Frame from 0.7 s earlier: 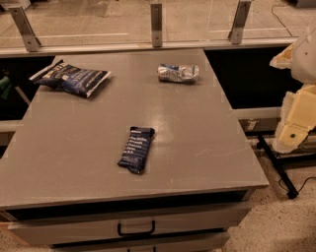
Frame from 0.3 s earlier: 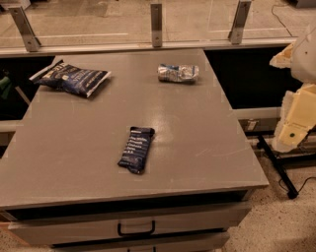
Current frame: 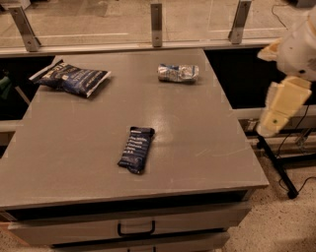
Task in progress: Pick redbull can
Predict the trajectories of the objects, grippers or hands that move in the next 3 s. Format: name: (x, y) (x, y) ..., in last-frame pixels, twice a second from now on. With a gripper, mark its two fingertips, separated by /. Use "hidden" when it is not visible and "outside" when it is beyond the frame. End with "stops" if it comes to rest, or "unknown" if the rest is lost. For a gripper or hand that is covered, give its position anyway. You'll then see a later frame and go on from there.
silver and blue Red Bull can: (178, 73) (178, 73) (178, 73) (178, 73) (178, 73) (172, 77) (165, 80)
robot gripper: (264, 133)/(259, 55) (223, 104)/(229, 41) (195, 92)/(207, 41) (178, 89)/(192, 49) (172, 89)/(189, 57) (170, 89)/(178, 64) (167, 90)/(168, 72)

